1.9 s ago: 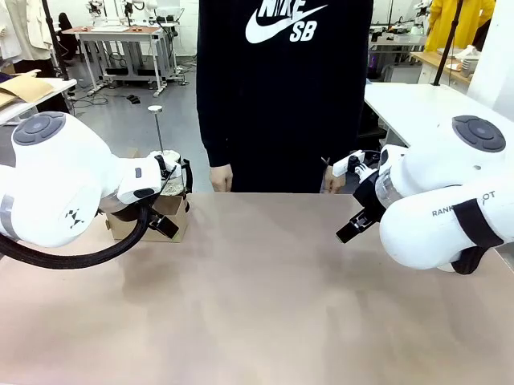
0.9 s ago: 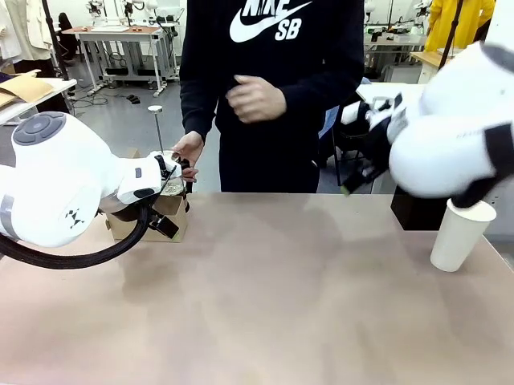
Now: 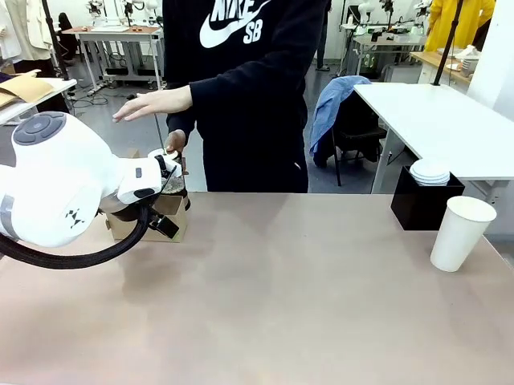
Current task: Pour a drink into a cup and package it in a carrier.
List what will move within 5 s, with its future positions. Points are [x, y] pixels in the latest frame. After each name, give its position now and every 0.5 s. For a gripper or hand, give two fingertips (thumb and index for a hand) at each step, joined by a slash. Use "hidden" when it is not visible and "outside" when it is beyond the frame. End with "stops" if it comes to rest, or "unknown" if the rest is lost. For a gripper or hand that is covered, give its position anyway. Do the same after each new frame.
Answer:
glass French press: [169, 182] [169, 182] [169, 182] [169, 182] [169, 182] [169, 182] [169, 182] [169, 182] [169, 182] [172, 178] [180, 167]
white paper cup: [460, 233] [460, 233] [460, 233] [460, 233] [460, 233] [460, 233] [458, 233] [457, 233] [455, 233] [452, 230] [447, 223]
hand on the left: [168, 150]/[177, 160] [168, 150]/[177, 160] [168, 150]/[177, 160] [168, 149]/[177, 160] [168, 149]/[177, 160] [168, 149]/[178, 160] [169, 149]/[178, 160] [169, 150]/[178, 161] [169, 150]/[178, 161] [171, 146]/[180, 157] [175, 135]/[184, 146]
hand on the right: [137, 95]/[113, 117] [139, 100]/[118, 125] [141, 105]/[122, 133] [142, 108]/[123, 137] [142, 112]/[125, 141] [143, 117]/[128, 145] [144, 123]/[133, 148] [146, 129]/[137, 151] [147, 132]/[139, 153] [149, 128]/[142, 150] [155, 118]/[148, 141]
robot's right gripper: outside outside outside outside [495, 220]/[500, 242] [490, 222]/[496, 243] [483, 219]/[487, 239] [473, 220]/[477, 240] [456, 222]/[462, 241] [442, 222]/[450, 241] [438, 226]/[445, 242]

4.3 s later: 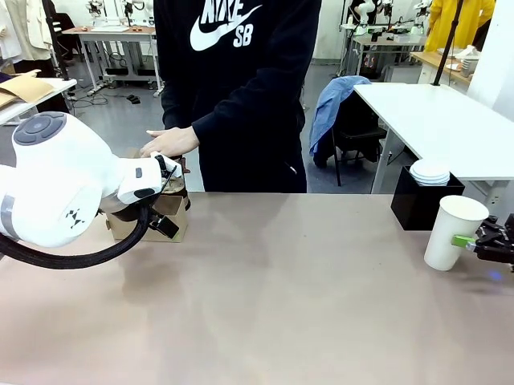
glass French press: [169, 182] [177, 171] [184, 160] [194, 148] [210, 133] [227, 117] [243, 112] [271, 118] [281, 122] [286, 124] [290, 124]
white paper cup: [454, 233] [449, 226] [444, 219] [430, 209] [380, 189] [330, 169] [316, 172] stops
hand on the left: [169, 150]/[178, 161] [174, 139]/[182, 150] [178, 129]/[186, 139] [184, 118]/[192, 128] [199, 105]/[204, 117] [214, 92]/[216, 105] [233, 83]/[228, 99] [265, 87]/[262, 98] [285, 92]/[280, 101] [303, 97]/[294, 104] [309, 99]/[300, 106]
hand on the right: [147, 132]/[140, 153] [153, 122]/[146, 145] [158, 111]/[152, 136] [168, 100]/[161, 125] [195, 88]/[186, 101] [221, 75]/[210, 78] [252, 72]/[241, 65] [276, 72]/[281, 80] [292, 77]/[303, 94] [307, 84]/[320, 107] [309, 88]/[324, 110]
robot's right gripper: [448, 221]/[455, 240] [438, 225]/[445, 243] [438, 226]/[444, 242] [421, 195]/[420, 209] [368, 162]/[359, 172] [320, 156]/[309, 165] [312, 167]/[300, 175] stops

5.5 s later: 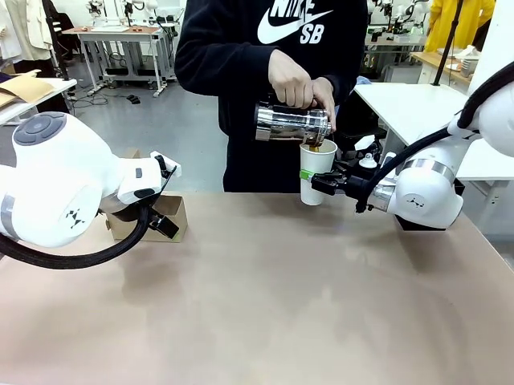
glass French press: [293, 124] [290, 127] [270, 130] [214, 145] [159, 170] [157, 176] stops
hand on the left: [313, 100]/[307, 107] [299, 98]/[292, 109] [261, 98]/[259, 114] [209, 114]/[208, 129] [169, 141]/[169, 152] [164, 149]/[168, 160] [176, 167]/[178, 175] [213, 191]/[207, 197] [252, 182]/[247, 191] [287, 173]/[287, 185] [295, 185]/[303, 203]
hand on the right: [312, 90]/[326, 113] [301, 89]/[316, 104] [271, 90]/[274, 94] [217, 102]/[206, 108] [167, 128]/[157, 137] [197, 136]/[195, 146] [265, 141]/[272, 150] [377, 143]/[395, 149] [411, 151]/[428, 157] [408, 154]/[420, 162] [348, 131]/[358, 143]

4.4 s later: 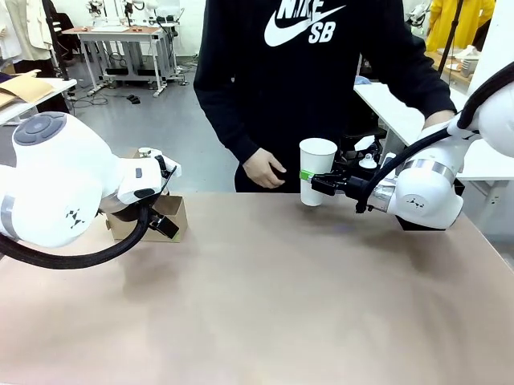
white plastic lid: hidden hidden [326, 132] [318, 145] stops
hand on the left: [285, 171]/[284, 182] [293, 183]/[300, 199] [299, 185]/[308, 207] [300, 178]/[304, 203] [287, 177]/[290, 198] [253, 174]/[257, 187] [218, 171]/[224, 178] [181, 165]/[187, 178] [165, 162]/[170, 177] [161, 160]/[167, 172] [158, 145]/[167, 155]
hand on the right: [420, 159]/[433, 166] [360, 136]/[371, 147] [310, 129]/[321, 143] [293, 140]/[302, 156] [305, 145]/[307, 159] [321, 152]/[324, 162] [334, 157]/[337, 164] outside outside outside outside

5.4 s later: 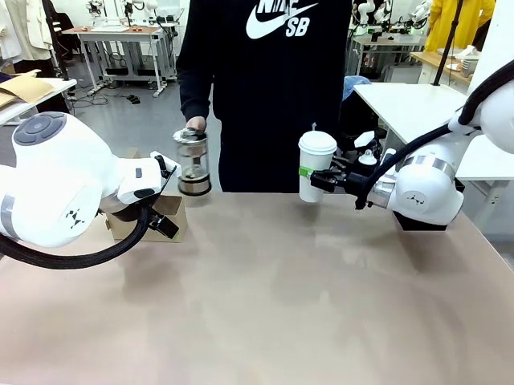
glass French press: [193, 162] [260, 147] hidden hidden hidden [434, 79] [443, 89] [446, 97] stops
white paper cup: [315, 168] [312, 118] [310, 90] [309, 77] [308, 63] stops
white plastic lid: [317, 142] [314, 85] [312, 51] [311, 34] [309, 17] stops
hand on the left: [190, 130]/[197, 138] [250, 123]/[252, 135] outside outside outside outside [427, 87]/[427, 98] [432, 94]/[432, 105] [428, 99]/[426, 110] [396, 119]/[391, 129] [354, 147]/[358, 152]
robot's left gripper: [177, 239]/[151, 221] [177, 239]/[151, 221] [177, 239]/[151, 221] [177, 239]/[151, 221] [177, 239]/[151, 221] [176, 233]/[149, 216] [159, 180]/[123, 169] [146, 148]/[109, 143] [161, 161]/[126, 159] [146, 167]/[137, 166] [141, 169]/[138, 169]
robot's right gripper: [312, 162]/[300, 171] [308, 113]/[296, 121] [299, 66]/[285, 72] [304, 57]/[291, 62] stops

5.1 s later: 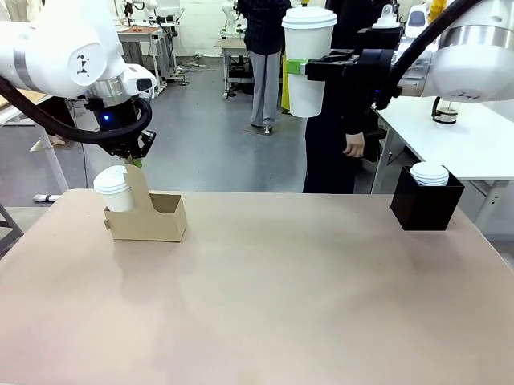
white paper cup: [308, 63] [308, 63] [308, 63] [308, 63] [308, 63] [308, 63] [308, 63] [308, 63] [311, 69] [324, 100] [312, 139]
white plastic lid: [309, 17] [309, 17] [309, 17] [309, 17] [309, 17] [309, 17] [309, 17] [309, 17] [313, 23] [327, 59] [314, 100]
brown cardboard cup carrier: [145, 209] [144, 205] [144, 201] [174, 193] [211, 226] [249, 260] stops
white paper cup with lid: [119, 197] [119, 192] [119, 188] [147, 180] [186, 212] [225, 245] [227, 245] stops
hand on the left: [345, 152]/[351, 156] [362, 158]/[368, 162] [379, 164]/[385, 167] [368, 161]/[375, 163] [364, 158]/[371, 160] [360, 155]/[366, 157] [364, 156]/[370, 159] [363, 157]/[369, 161] [348, 155]/[354, 159] [313, 144]/[317, 149] [292, 139]/[289, 143]
robot's left gripper: [143, 170]/[135, 169] [137, 170]/[137, 170] [138, 162]/[137, 162] [172, 145]/[171, 145] [222, 177]/[221, 177] [252, 216]/[251, 216] [259, 219]/[258, 219] [273, 217]/[242, 216] [281, 203]/[236, 200] [237, 160]/[190, 154] [165, 162]/[128, 148]
robot's right gripper: [301, 59]/[288, 65] [301, 59]/[288, 65] [301, 59]/[288, 65] [301, 59]/[288, 64] [301, 58]/[288, 64] [301, 58]/[288, 64] [301, 58]/[288, 64] [301, 58]/[288, 64] [307, 60]/[294, 65] [315, 99]/[309, 105] [300, 140]/[299, 148]

